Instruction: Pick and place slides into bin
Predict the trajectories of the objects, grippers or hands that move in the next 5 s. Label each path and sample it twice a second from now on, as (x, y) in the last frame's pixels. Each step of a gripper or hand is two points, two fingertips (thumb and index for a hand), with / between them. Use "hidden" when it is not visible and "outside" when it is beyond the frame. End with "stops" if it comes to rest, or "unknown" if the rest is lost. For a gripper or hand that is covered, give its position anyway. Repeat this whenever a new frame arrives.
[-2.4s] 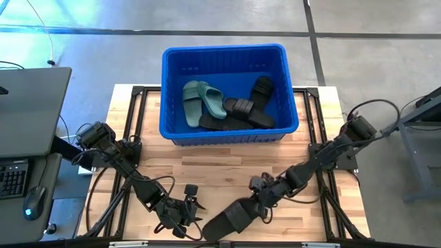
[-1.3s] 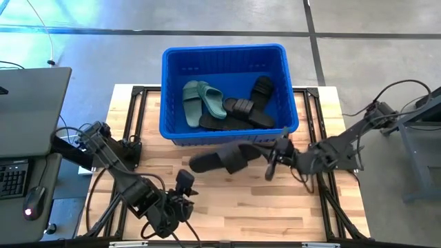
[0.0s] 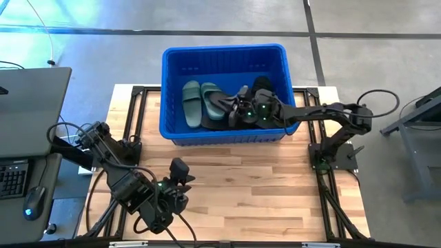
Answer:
robot's left gripper: (194, 178)/(191, 186) (194, 180)/(190, 187) (174, 147)/(173, 158) (175, 149)/(174, 159) (176, 170)/(173, 178) (172, 163)/(170, 172) (170, 158)/(168, 167) (177, 151)/(174, 159) (176, 160)/(172, 168) stops
robot's right gripper: (219, 100)/(219, 100) (228, 115)/(228, 112) (252, 145)/(252, 142) (262, 146)/(263, 142) (251, 161)/(252, 157) (256, 147)/(256, 143) (267, 154)/(267, 150) (271, 147)/(271, 144) stops

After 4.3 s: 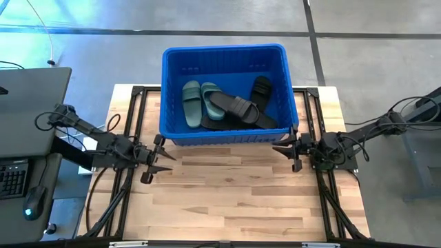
robot's right gripper: (271, 149)/(271, 146) (270, 147)/(270, 144) (276, 146)/(276, 143) (278, 147)/(278, 144) (278, 147)/(277, 144) (277, 150)/(277, 146) (278, 150)/(278, 147) (281, 154)/(280, 151) (279, 156)/(278, 153) stops

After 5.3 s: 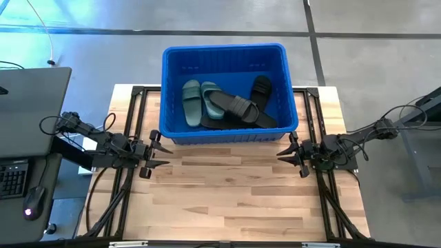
human hand: outside outside outside outside outside outside outside outside outside (3, 226)/(12, 223) (16, 205)/(30, 203)

